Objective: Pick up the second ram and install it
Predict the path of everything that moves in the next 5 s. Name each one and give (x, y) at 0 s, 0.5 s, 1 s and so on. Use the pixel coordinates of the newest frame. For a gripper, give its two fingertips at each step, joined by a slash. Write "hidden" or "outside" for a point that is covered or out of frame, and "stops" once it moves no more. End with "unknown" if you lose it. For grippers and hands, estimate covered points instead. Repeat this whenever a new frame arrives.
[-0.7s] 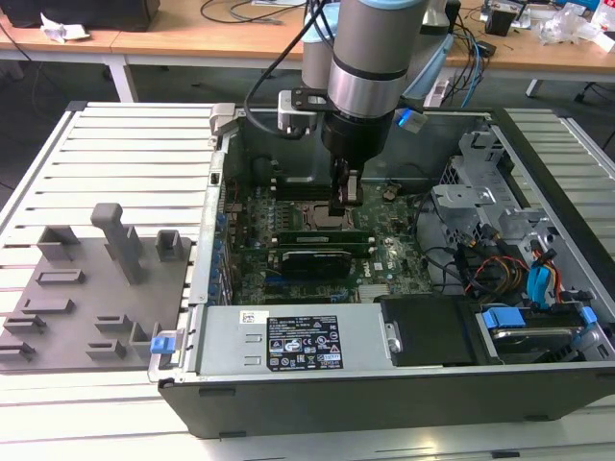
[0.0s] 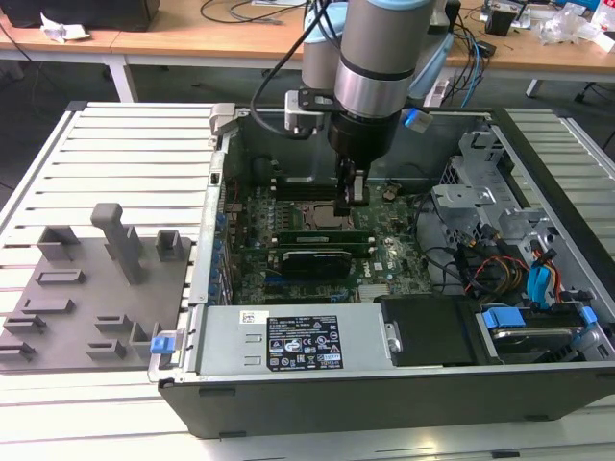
black robot gripper: (341, 216)/(341, 212) (356, 221)/(356, 217) (362, 226)/(362, 222) (362, 231)/(362, 228) (352, 231)/(352, 227) (342, 231)/(342, 227) (323, 230)/(323, 227) (308, 230)/(308, 227) (295, 233)/(295, 230) (293, 235)/(293, 231) (302, 234)/(302, 230)

